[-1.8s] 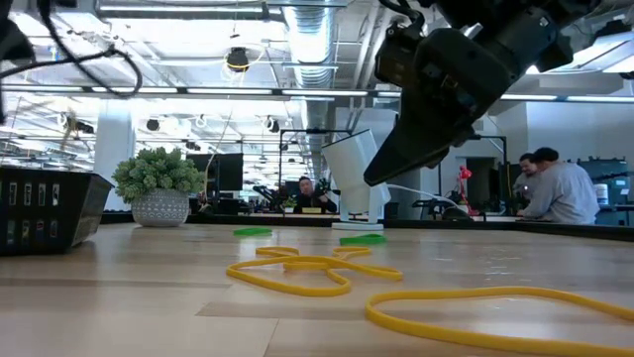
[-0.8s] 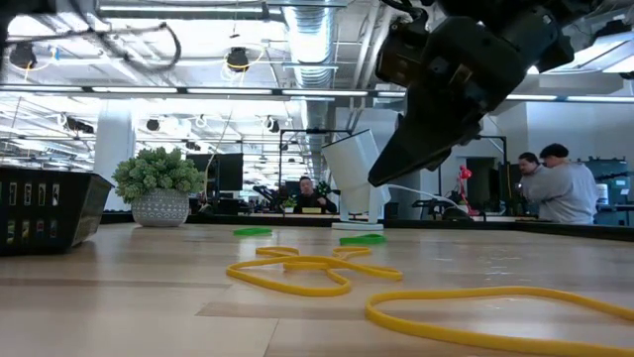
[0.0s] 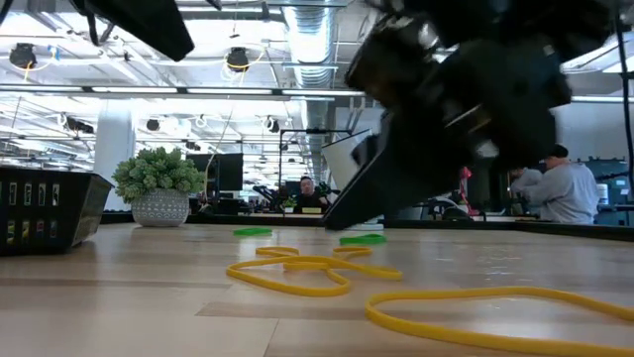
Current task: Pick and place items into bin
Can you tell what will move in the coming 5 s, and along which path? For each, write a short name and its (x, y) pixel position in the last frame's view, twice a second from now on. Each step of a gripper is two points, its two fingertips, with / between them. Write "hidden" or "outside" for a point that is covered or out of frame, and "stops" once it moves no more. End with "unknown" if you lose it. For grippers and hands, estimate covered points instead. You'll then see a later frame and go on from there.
yellow rubber band: (313, 254) (313, 254) (295, 215) (265, 186) (236, 156) (214, 142) (205, 151) (175, 158) (72, 151) (12, 139) hidden
robot's left gripper: (182, 59)/(189, 54) (186, 64)/(191, 61) (188, 64)/(193, 62) (227, 62)/(232, 59) (213, 79)/(211, 75) (215, 82)/(211, 80) (214, 86)/(211, 84) (198, 92)/(198, 92) (71, 29)/(71, 29) (23, 75)/(23, 75) (39, 135)/(33, 138)
robot's right gripper: (328, 226)/(324, 226) (330, 290)/(327, 286) (280, 194)/(280, 194) (232, 95)/(232, 95) (227, 86)/(227, 86) (222, 77)/(222, 77) (216, 60)/(216, 60) (219, 66)/(219, 67) (297, 175)/(298, 177) stops

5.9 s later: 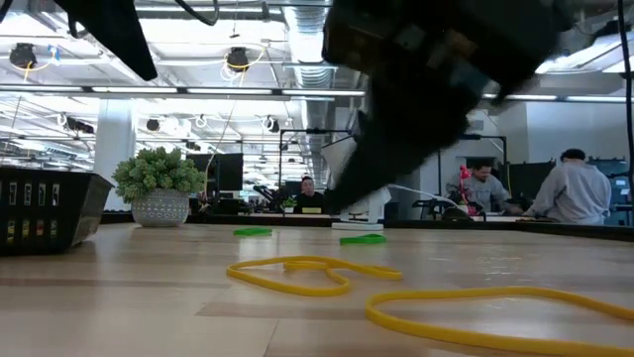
yellow rubber band: (311, 274) (315, 271) (276, 187) (224, 103) (217, 90) (210, 86) (200, 79) (195, 88) (167, 93) (36, 73) hidden
robot's left gripper: (148, 77)/(149, 79) (147, 78)/(147, 80) (181, 62)/(184, 62) (235, 39)/(238, 33) (203, 62)/(200, 51) (208, 74)/(207, 66) (212, 77)/(211, 71) (201, 79)/(198, 75) (161, 92)/(161, 92) (18, 91)/(18, 91) (13, 91)/(13, 91)
robot's right gripper: (332, 211)/(330, 213) (324, 270)/(323, 270) (266, 177)/(266, 177) (211, 63)/(211, 63) (216, 68)/(216, 68) (226, 87)/(226, 87) (207, 52)/(207, 52) (207, 51)/(207, 51) (231, 86)/(231, 86) (277, 122)/(280, 128) (276, 125)/(280, 131)

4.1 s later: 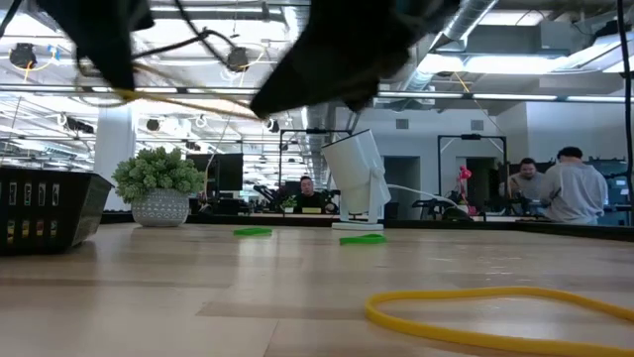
yellow rubber band: (160, 94) (5, 67) hidden hidden hidden hidden hidden hidden hidden hidden hidden
yellow rubber band: (520, 321) (520, 321) (520, 321) (520, 321) (520, 321) (520, 321) (520, 321) (520, 321) (414, 267) (305, 214) (295, 216)
robot's left gripper: (132, 98)/(132, 98) (5, 85)/(5, 85) outside outside outside (20, 178)/(1, 185) (24, 155)/(7, 161) (53, 139)/(42, 143) (171, 83)/(176, 76) (248, 77)/(250, 68) (257, 130)/(257, 124)
robot's right gripper: (252, 107)/(253, 108) (274, 123)/(279, 129) (277, 126)/(282, 132) (282, 133)/(286, 138) (282, 141)/(287, 145) (422, 218)/(411, 217) (513, 224)/(492, 226) (532, 320)/(509, 308) (477, 293)/(476, 292) (287, 115)/(287, 115) (280, 116)/(280, 116)

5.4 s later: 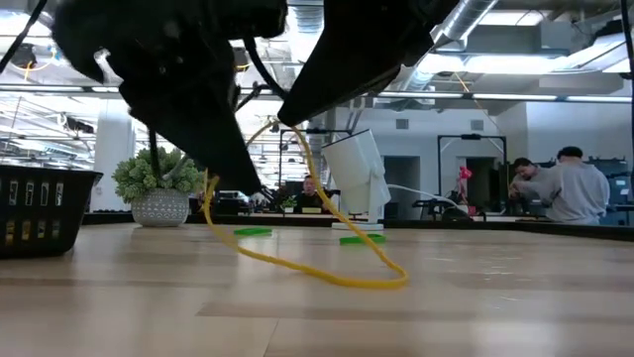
yellow rubber band: (297, 217) (199, 191) (51, 182) (60, 149) (70, 116) (52, 102) (28, 94) hidden hidden hidden hidden
robot's left gripper: (256, 186)/(256, 189) (154, 89)/(154, 89) outside (5, 70)/(5, 70) outside (67, 7)/(66, 7) (7, 26)/(7, 26) (31, 57)/(30, 56) (44, 104)/(41, 103) (153, 78)/(163, 79) (170, 81)/(179, 85)
robot's right gripper: (284, 120)/(284, 120) (323, 145)/(322, 147) (385, 233)/(383, 228) (394, 265)/(394, 259) (394, 265)/(393, 260) (387, 264)/(388, 259) (387, 263)/(387, 258) (386, 262)/(386, 258) (394, 254)/(391, 248) (360, 205)/(356, 205) (352, 239)/(349, 238)

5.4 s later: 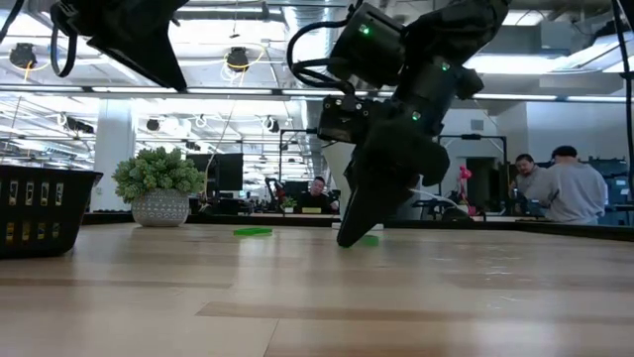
green rubber band: (360, 240) (339, 226) (196, 69) (106, 104) (55, 134) (63, 155) (71, 177) (71, 171) (69, 174) (67, 179) (67, 179)
robot's left gripper: (169, 84)/(179, 88) (171, 85)/(180, 88) (129, 87)/(137, 92) (157, 68)/(166, 72) (130, 94)/(133, 100) (71, 109)/(71, 110) (91, 105)/(91, 105) (81, 116)/(81, 116) stops
robot's right gripper: (345, 257)/(343, 255) (310, 226)/(310, 226) (180, 40)/(180, 40) (47, 62)/(47, 62) (16, 122)/(23, 125) outside/(11, 90) (90, 146)/(100, 151) (120, 164)/(121, 164) (36, 61)/(36, 62) (125, 161)/(125, 161) (65, 108)/(65, 108)

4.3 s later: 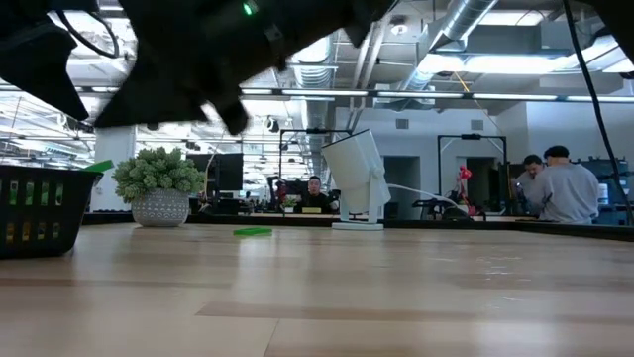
green rubber band: (67, 179) (67, 179) (67, 179) (67, 179) (59, 182) (37, 188) (16, 194) stops
robot's left gripper: (85, 116)/(85, 116) (85, 117)/(85, 117) (84, 117)/(84, 117) (85, 116)/(85, 116) (85, 116)/(85, 116) (85, 116)/(85, 116) (85, 116)/(85, 116) (133, 98)/(133, 98) (190, 75)/(194, 75) (242, 158)/(252, 158) (249, 227)/(261, 230)
robot's right gripper: (89, 121)/(89, 121) (104, 143)/(104, 143) (152, 152)/(152, 152) (115, 141)/(115, 141) (138, 167)/(138, 167) (80, 159)/(80, 159) (90, 152)/(90, 152) outside outside (456, 68)/(456, 68) (465, 118)/(465, 118)

